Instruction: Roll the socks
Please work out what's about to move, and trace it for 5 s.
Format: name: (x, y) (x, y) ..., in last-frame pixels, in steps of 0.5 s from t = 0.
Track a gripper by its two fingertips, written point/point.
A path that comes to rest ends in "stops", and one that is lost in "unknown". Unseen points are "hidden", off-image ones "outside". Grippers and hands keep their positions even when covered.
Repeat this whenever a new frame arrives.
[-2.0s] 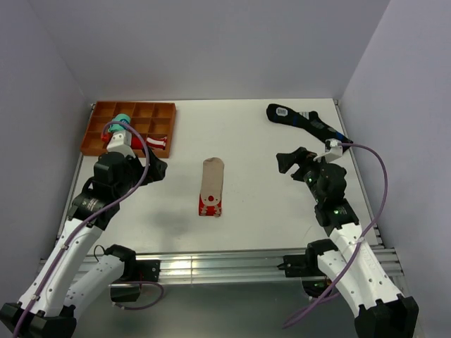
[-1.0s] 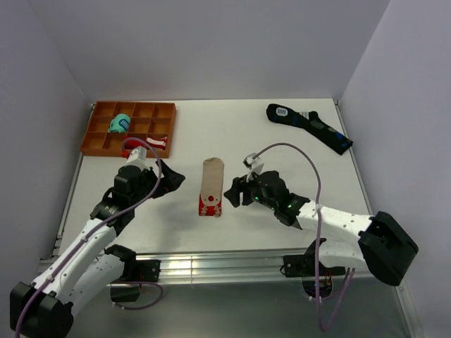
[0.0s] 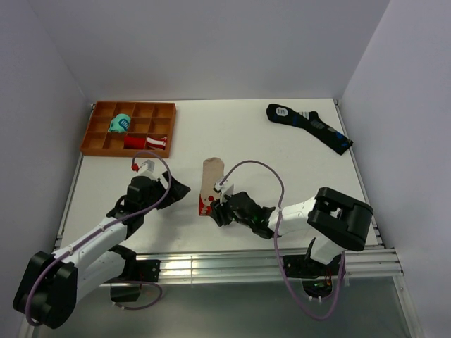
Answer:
beige and red reindeer socks: (211, 187) (211, 187) (211, 187) (209, 187) (210, 187) (212, 186) (215, 188) (218, 189) (219, 189) (220, 188) (221, 186)
robot's left gripper: (174, 196)/(189, 188) (174, 197)/(189, 190) (174, 199)/(190, 192) (175, 199)/(190, 192) (178, 200)/(192, 195) (191, 199)/(195, 198) (190, 202)/(203, 201) (190, 203)/(204, 203) (198, 200)/(209, 200) (205, 202)/(209, 203) (211, 201)/(211, 201)
robot's right gripper: (209, 213)/(216, 207) (209, 213)/(216, 207) (207, 215)/(213, 208) (207, 212)/(210, 209) (210, 209)/(213, 206) (212, 209)/(214, 208) (217, 210)/(219, 209) (220, 211)/(222, 211) (222, 209)/(224, 209) (222, 209)/(224, 208) (221, 206)/(227, 203)

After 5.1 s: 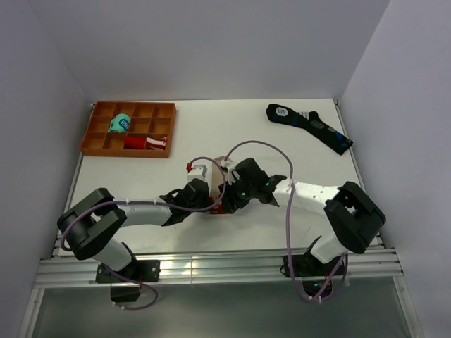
beige and red reindeer socks: (221, 185) (220, 187) (218, 189) (218, 191) (215, 192) (212, 193) stops
robot's left gripper: (211, 201)/(211, 201) (208, 201)/(208, 201) (206, 205)/(206, 205) (205, 206)/(205, 206) (199, 205)/(199, 205) (199, 207)/(199, 207) stops
robot's right gripper: (222, 209)/(229, 203) (229, 211)/(239, 205) (225, 213)/(235, 212) (225, 214)/(233, 217) (229, 216)/(237, 212) (221, 224)/(228, 216) (217, 223)/(225, 215) (210, 223)/(218, 214) (212, 221)/(220, 212) (206, 222)/(214, 212) (204, 223)/(211, 212)

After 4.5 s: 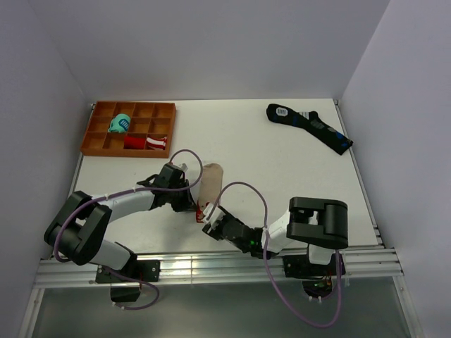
robot's left gripper: (197, 208)/(197, 208) (197, 208)/(197, 208) (197, 208)/(197, 208) (197, 207)/(197, 207) (194, 206)/(194, 205) (190, 197)/(194, 196) (192, 200)/(197, 200) (196, 201)/(200, 202) (200, 203)/(204, 204) (201, 208)/(205, 209) (199, 213)/(203, 214)
robot's right gripper: (206, 222)/(214, 212) (204, 223)/(211, 212) (203, 220)/(209, 213) (207, 216)/(210, 212) (204, 212)/(206, 209) (202, 212)/(204, 211) (209, 210)/(211, 210) (211, 206)/(212, 206) stops

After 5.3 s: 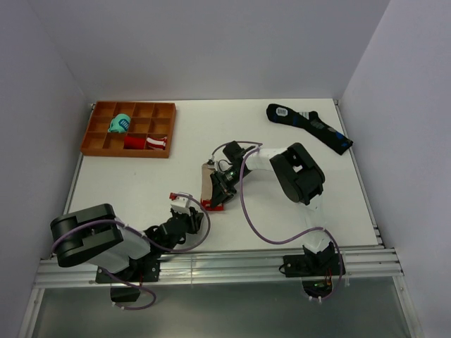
robot's left gripper: (198, 211)/(203, 213) (201, 209)/(206, 210) (202, 207)/(207, 208) (204, 205)/(209, 207) (208, 206)/(208, 206) (210, 206)/(210, 206) (211, 207)/(211, 207) (205, 210)/(205, 210) stops
robot's right gripper: (212, 207)/(213, 207) (212, 207)/(213, 208) (212, 207)/(213, 208) (212, 208)/(214, 208) (213, 209)/(214, 209) (213, 210)/(215, 210) (212, 201)/(216, 201) (216, 193)/(219, 193) (218, 199)/(221, 196) (215, 198)/(219, 195) (217, 202)/(221, 198)

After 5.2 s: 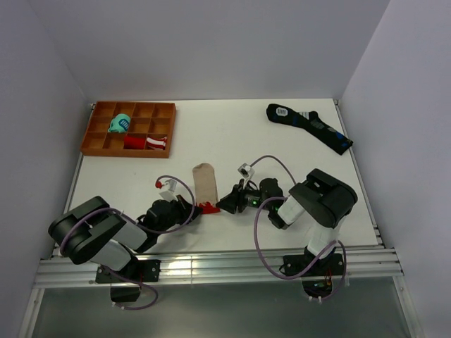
beige and red reindeer socks: (206, 188) (205, 188) (205, 189) (204, 188) (196, 189) (191, 191) (193, 192) (195, 193) (197, 193) stops
robot's left gripper: (202, 209)/(202, 209) (201, 209)/(201, 209) (201, 209)/(201, 209) (201, 208)/(201, 208) (200, 207)/(200, 207) (192, 199)/(194, 199) (181, 207)/(181, 207) (176, 206)/(181, 203) (180, 189)/(186, 186) (184, 184)/(187, 182) (194, 178)/(195, 177)
robot's right gripper: (216, 204)/(220, 200) (213, 207)/(216, 204) (212, 209)/(216, 206) (209, 205)/(211, 203) (204, 203)/(205, 203) (202, 203)/(203, 203) (207, 204)/(207, 204) (209, 205)/(210, 205) stops

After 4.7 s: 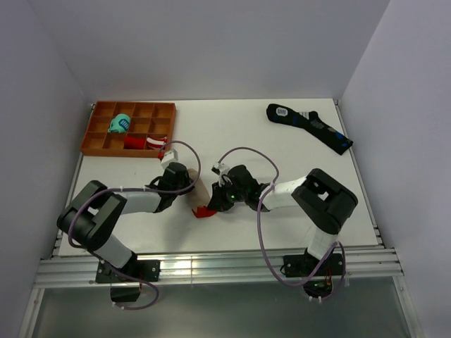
robot's left gripper: (191, 182)/(192, 181) (197, 177)/(197, 177) (198, 176)/(198, 176) (194, 177)/(197, 176) (185, 191)/(189, 190) (186, 204)/(191, 203) (184, 210)/(190, 209) (184, 209)/(190, 208) (184, 209)/(190, 207) (185, 207)/(192, 206) (185, 206)/(192, 204)

